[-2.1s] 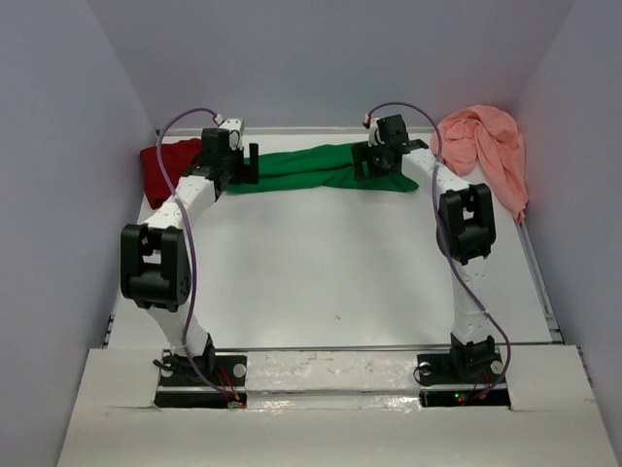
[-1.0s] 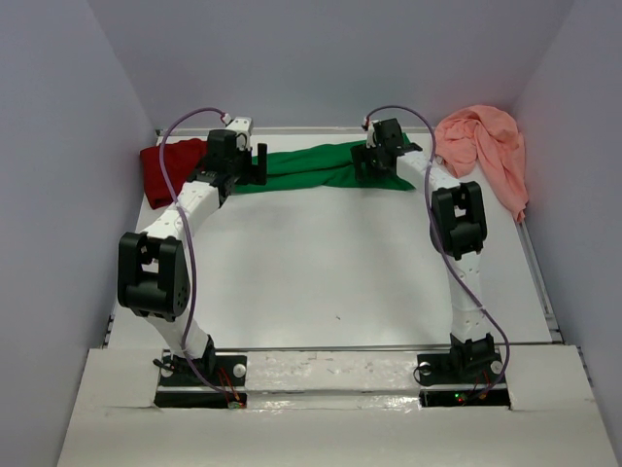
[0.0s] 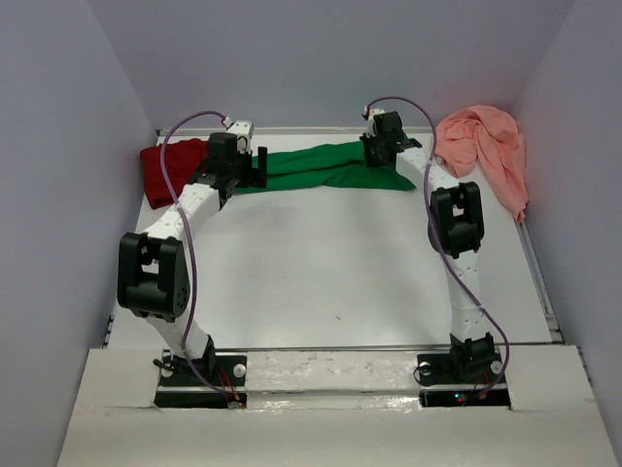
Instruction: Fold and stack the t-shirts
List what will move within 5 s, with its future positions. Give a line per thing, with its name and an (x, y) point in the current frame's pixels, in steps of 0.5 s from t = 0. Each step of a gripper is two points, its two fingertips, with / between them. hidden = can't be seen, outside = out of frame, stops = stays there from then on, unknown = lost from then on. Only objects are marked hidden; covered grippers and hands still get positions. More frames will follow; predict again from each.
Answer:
green t-shirt: (325, 169) (325, 169) (325, 169) (325, 169) (325, 169) (325, 169) (325, 169) (325, 169) (325, 169) (329, 172) (344, 188)
left gripper: (262, 187)/(239, 186) (265, 190)/(242, 189) (270, 191)/(246, 190) (274, 191)/(250, 190) (277, 187)/(247, 184) (281, 183)/(245, 178) (281, 180)/(252, 176) (281, 178)/(261, 175) (280, 175)/(271, 175) (281, 180)/(276, 180) (301, 207)/(297, 207)
right gripper: (368, 166)/(375, 165) (366, 163)/(374, 162) (357, 158)/(377, 157) (356, 163)/(377, 161) (363, 164)/(380, 163) (370, 165)/(382, 165) (374, 168)/(384, 167) (377, 171)/(385, 170) (380, 174)/(387, 173) (380, 171)/(386, 170) (382, 157)/(389, 156)

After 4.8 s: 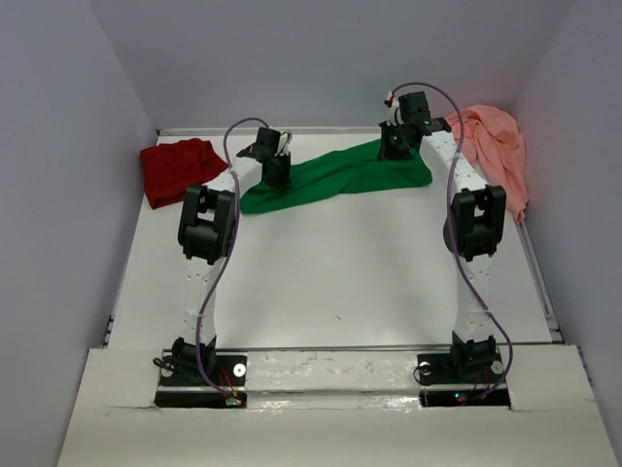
green t-shirt: (336, 176) (358, 213) (371, 249) (374, 264) (374, 264) (374, 264) (370, 252) (365, 237) stops
left gripper: (286, 188)/(281, 188) (332, 245)/(327, 245) (366, 283)/(362, 284) (348, 238)/(338, 233) (316, 193)/(301, 187) (300, 183)/(283, 179) (291, 177)/(273, 174) (285, 177)/(268, 175) (284, 185)/(266, 183) (279, 199)/(261, 196) (278, 209)/(261, 204)
right gripper: (381, 160)/(387, 159) (385, 152)/(393, 152) (386, 151)/(395, 151) (384, 169)/(390, 169) (386, 188)/(392, 186) (388, 204)/(393, 203) (379, 200)/(384, 199) (352, 172)/(359, 171) (344, 184)/(359, 182) (368, 236)/(387, 227) (378, 260)/(398, 248)

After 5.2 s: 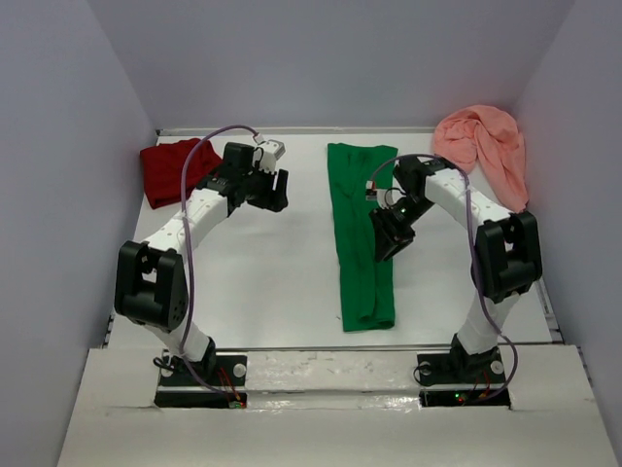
left gripper: (279, 211)/(261, 206) (280, 213)/(262, 207) (278, 213)/(261, 207) (279, 213)/(261, 207) (280, 213)/(262, 207) (286, 211)/(269, 207) (300, 244)/(279, 239) (301, 262)/(282, 251) (299, 216)/(285, 219) (294, 207)/(282, 210) (292, 203)/(281, 207)
right gripper: (378, 262)/(398, 249) (375, 282)/(392, 267) (365, 287)/(378, 276) (355, 288)/(363, 284) (331, 304)/(339, 299) (328, 265)/(343, 254) (351, 272)/(367, 260) (371, 263)/(388, 253) (362, 232)/(372, 226) (357, 204)/(367, 200) (356, 189)/(364, 187)

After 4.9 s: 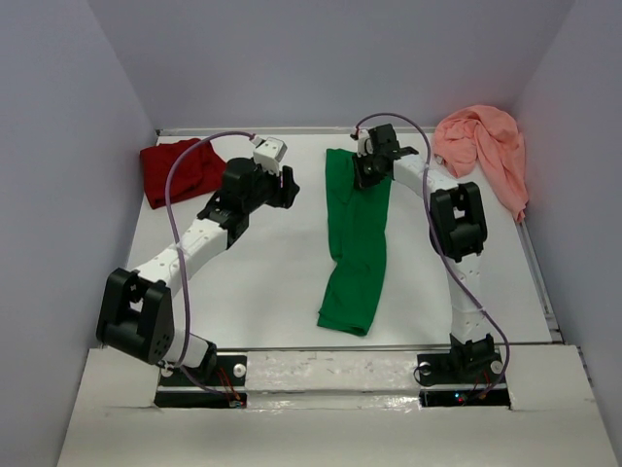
green t-shirt: (357, 239) (357, 239) (357, 239) (351, 241) (344, 243) (343, 243) (343, 243) (343, 243) (343, 243) (343, 237) (342, 222)
right gripper: (357, 189)/(365, 187) (353, 189)/(360, 188) (350, 190)/(356, 189) (336, 191)/(342, 190) (318, 192)/(324, 191) (319, 199)/(332, 195) (328, 179)/(339, 179) (334, 180)/(343, 181) (338, 193)/(345, 192) (342, 194)/(348, 193) (346, 179)/(354, 179)

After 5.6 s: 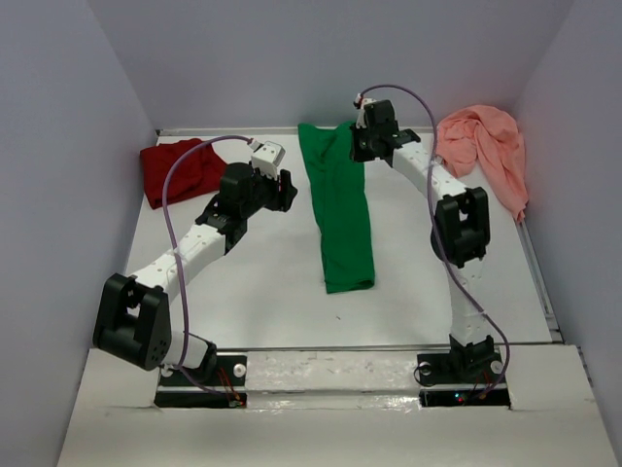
left gripper: (292, 205)/(281, 210) (292, 207)/(281, 211) (293, 207)/(282, 212) (293, 206)/(282, 211) (294, 207)/(282, 212) (309, 215)/(291, 220) (316, 254)/(295, 247) (325, 269)/(307, 260) (333, 280)/(318, 271) (335, 280)/(324, 274) (337, 279)/(330, 277)
right gripper: (352, 161)/(361, 161) (356, 184)/(365, 185) (353, 218)/(360, 216) (351, 211)/(357, 210) (349, 194)/(357, 193) (353, 196)/(377, 190) (375, 263)/(393, 258) (377, 267)/(394, 261) (379, 270)/(395, 264) stops

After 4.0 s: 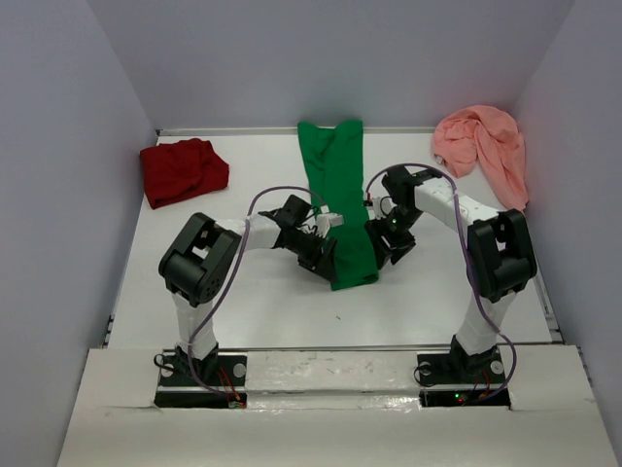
left gripper: (333, 280)/(318, 271) (335, 280)/(324, 274) (337, 279)/(330, 277) (337, 278)/(333, 278) (334, 275)/(330, 275) (336, 276)/(332, 276) (336, 276)/(333, 276) (335, 276)/(331, 276) (338, 275)/(334, 275) (343, 277)/(339, 276) (345, 302)/(333, 291)
right gripper: (379, 270)/(395, 264) (380, 269)/(396, 263) (382, 269)/(397, 262) (382, 270)/(398, 263) (376, 275)/(394, 270) (369, 279)/(386, 278) (370, 279)/(382, 278) (375, 273)/(379, 270) (377, 272)/(381, 270) (380, 270)/(385, 268) (383, 250)/(400, 246)

